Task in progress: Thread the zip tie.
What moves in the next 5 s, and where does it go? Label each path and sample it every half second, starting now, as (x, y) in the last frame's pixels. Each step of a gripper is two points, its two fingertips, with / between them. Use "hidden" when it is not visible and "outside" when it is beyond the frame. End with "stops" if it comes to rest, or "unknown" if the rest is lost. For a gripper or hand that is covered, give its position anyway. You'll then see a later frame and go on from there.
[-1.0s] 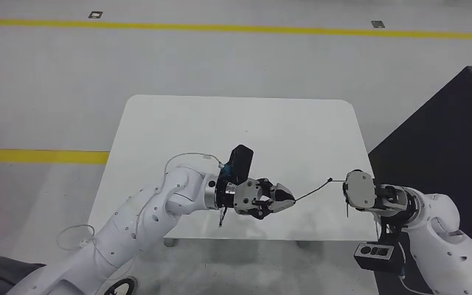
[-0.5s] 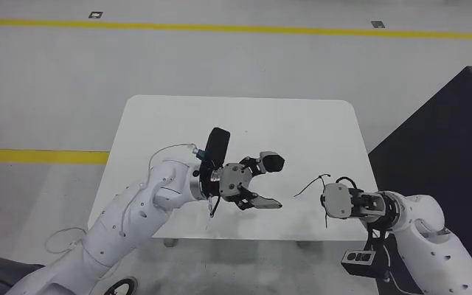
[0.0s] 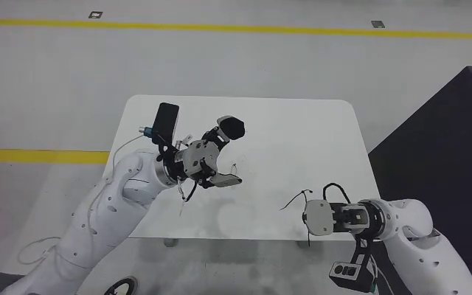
black zip tie: (302, 206) (294, 210) (283, 212) (280, 210) (282, 208) (282, 197) (281, 179) (280, 171) (280, 170) (254, 174) (241, 165)
left gripper: (243, 130)/(242, 181) (240, 125)/(240, 177) (222, 111)/(222, 163) (217, 109)/(217, 160) (226, 118)/(227, 168) (225, 119)/(227, 169) (217, 116)/(220, 165) (223, 122)/(228, 168) (238, 134)/(246, 176) (200, 105)/(208, 148) (175, 82)/(184, 128)
right gripper: (305, 218)/(305, 213) (296, 222)/(296, 217) (282, 225)/(283, 220) (280, 222)/(281, 218) (286, 218)/(286, 213) (287, 200)/(287, 196) (285, 173)/(286, 170) (284, 162)/(285, 159) (284, 161)/(285, 159) (257, 164)/(258, 162) (243, 155)/(244, 153)

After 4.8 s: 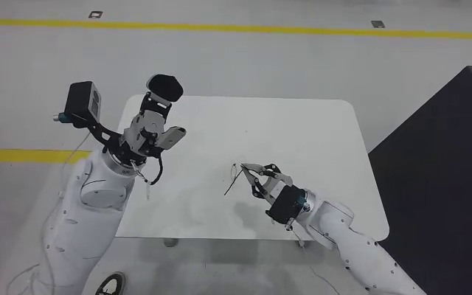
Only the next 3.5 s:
black zip tie: (239, 176) (242, 155) (235, 160) (237, 163) (240, 165) stops
left gripper: (177, 87)/(185, 131) (173, 77)/(183, 124) (173, 77)/(183, 124) (173, 77)/(183, 124) (173, 77)/(183, 124) (144, 66)/(160, 101) (135, 62)/(153, 94) (134, 62)/(153, 93)
right gripper: (241, 166)/(242, 164) (242, 146)/(243, 145) (230, 151)/(232, 149) (238, 142)/(240, 140) (246, 133)/(247, 132) (297, 112)/(300, 112) (286, 115)/(337, 107) (280, 118)/(345, 108)

